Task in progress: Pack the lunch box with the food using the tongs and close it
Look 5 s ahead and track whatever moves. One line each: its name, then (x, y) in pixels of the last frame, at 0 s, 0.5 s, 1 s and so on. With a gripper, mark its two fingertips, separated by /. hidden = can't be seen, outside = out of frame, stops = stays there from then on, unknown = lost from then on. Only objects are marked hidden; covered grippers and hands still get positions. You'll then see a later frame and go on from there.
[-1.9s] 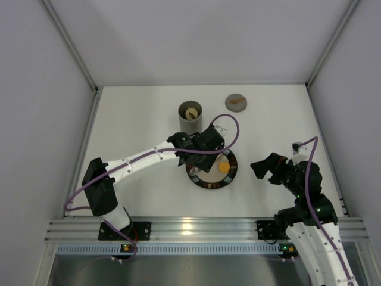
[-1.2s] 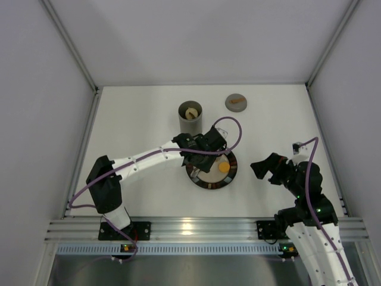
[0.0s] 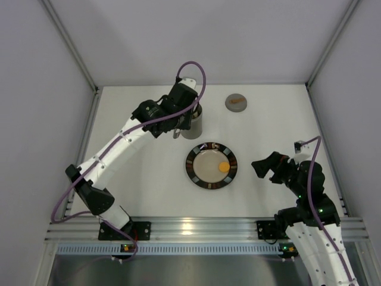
metal tongs: (186, 116) (185, 115) (188, 120) (198, 146) (206, 164) (209, 169) (211, 170) (211, 173) (211, 174) (209, 168) (203, 145)
round orange food piece: (224, 167) (224, 167) (224, 167) (224, 167) (224, 167) (224, 167) (224, 165) (224, 163) (224, 163) (220, 159) (214, 130)
robot's left gripper: (180, 120)/(187, 122) (177, 119)/(185, 121) (179, 122)/(187, 124) (191, 153)/(200, 158) (195, 169)/(204, 175) (201, 171)/(210, 177) (201, 172)/(211, 178) (201, 174)/(211, 181) (203, 176)/(211, 181) (201, 170)/(208, 175) (198, 152)/(206, 157)

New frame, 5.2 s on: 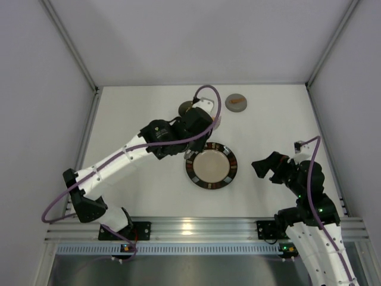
metal tongs: (201, 136) (187, 117) (185, 116) (170, 112) (140, 112) (143, 136) (147, 147) stops
round orange food piece: (211, 120) hidden hidden hidden (187, 115) (187, 115) (186, 116) hidden hidden hidden hidden
robot's left gripper: (193, 138)/(202, 142) (176, 118)/(185, 120) (175, 122)/(186, 124) (167, 117)/(178, 118) (136, 122)/(147, 119) (139, 145)/(151, 141) (139, 152)/(156, 145) (137, 129)/(155, 123) (138, 147)/(158, 146) (138, 149)/(158, 149) (139, 150)/(159, 151)
robot's right gripper: (253, 163)/(271, 166) (253, 162)/(270, 166) (253, 162)/(271, 166) (253, 163)/(271, 166) (253, 162)/(271, 165) (254, 160)/(271, 163) (252, 161)/(269, 164) (241, 95)/(258, 103) (227, 85)/(242, 91) (224, 85)/(239, 90) (224, 88)/(240, 92)

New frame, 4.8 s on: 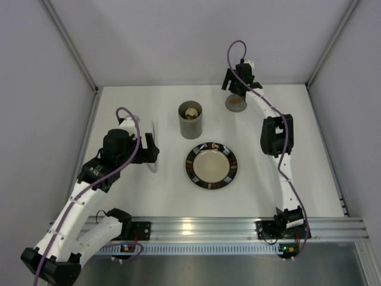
grey lid with brown strap: (236, 102) (235, 104) (235, 107) (237, 125) (238, 131) (238, 134) stops
robot's right gripper: (223, 87)/(238, 91) (225, 93)/(241, 95) (227, 99)/(243, 100) (229, 117)/(245, 117) (232, 119)/(249, 119) (233, 132)/(245, 131) (233, 131)/(243, 130) (233, 130)/(240, 129) (233, 130)/(238, 130) (235, 130)/(235, 130) (236, 128)/(237, 128)

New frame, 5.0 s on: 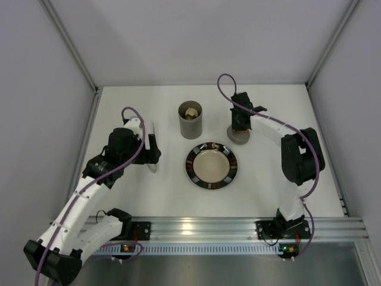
grey lid with brown strap: (238, 134) (235, 128) (228, 114) (211, 95) (192, 102) (189, 109) hidden hidden (190, 110) (193, 112) (194, 113)
robot's right gripper: (236, 128)/(237, 128) (235, 122)/(235, 122) (229, 114)/(230, 113) (211, 87)/(212, 87) (191, 97)/(192, 97) (184, 102)/(185, 101) (184, 106)/(185, 105) (184, 106)/(185, 105) (180, 108)/(181, 108) (185, 112)/(185, 112) (184, 112)/(188, 110)

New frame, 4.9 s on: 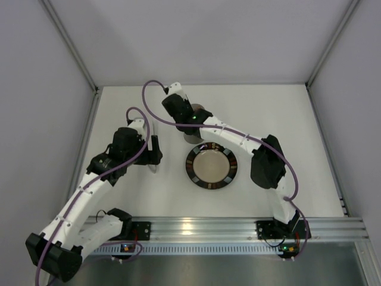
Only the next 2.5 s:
robot's right gripper: (184, 113)/(188, 111) (188, 103)/(191, 102) (201, 115)/(202, 115) (201, 115)/(202, 115) (197, 112)/(199, 111) (192, 115)/(194, 114)

